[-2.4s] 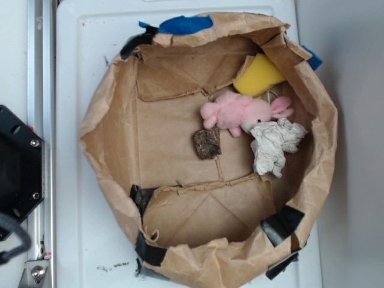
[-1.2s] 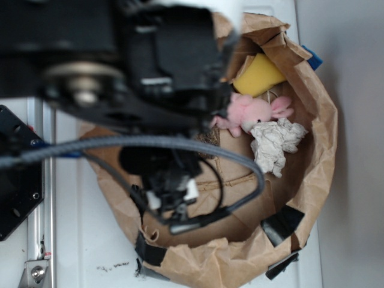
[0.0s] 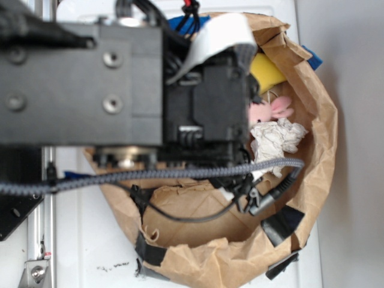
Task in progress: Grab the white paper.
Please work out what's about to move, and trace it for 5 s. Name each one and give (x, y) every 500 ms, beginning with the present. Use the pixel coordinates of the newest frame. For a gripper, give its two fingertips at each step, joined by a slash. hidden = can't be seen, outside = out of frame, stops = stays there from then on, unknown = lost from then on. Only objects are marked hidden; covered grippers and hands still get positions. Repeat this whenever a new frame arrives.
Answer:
robot's right gripper: (193, 130)/(238, 193) (194, 130)/(238, 193) (212, 133)/(264, 182) (220, 135)/(266, 178) (224, 142)/(264, 187) (231, 152)/(268, 199) (220, 181)/(256, 228) (202, 196)/(237, 242) (181, 196)/(218, 240) (173, 194)/(211, 239) (174, 194)/(211, 239)

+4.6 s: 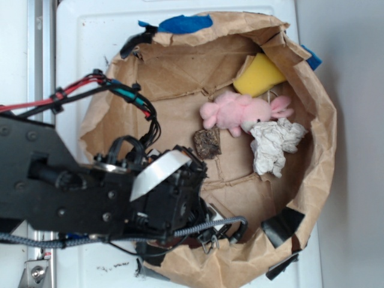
crumpled white paper: (275, 143) (275, 143) (275, 143) (275, 143) (275, 143) (275, 143) (275, 143) (276, 144) (277, 146) (279, 148) (279, 151)
pink plush bunny: (244, 112) (244, 112) (244, 112) (244, 112) (244, 112) (244, 112) (244, 112) (245, 112) (249, 110) (252, 108) (254, 105)
robot's right gripper: (174, 194)/(211, 239) (174, 194)/(211, 239) (198, 171)/(235, 215) (214, 155)/(252, 198) (227, 151)/(266, 195) (224, 154)/(262, 197) (226, 153)/(264, 196) (236, 147)/(273, 190) (244, 148)/(281, 191) (262, 150)/(299, 192) (271, 154)/(297, 183)

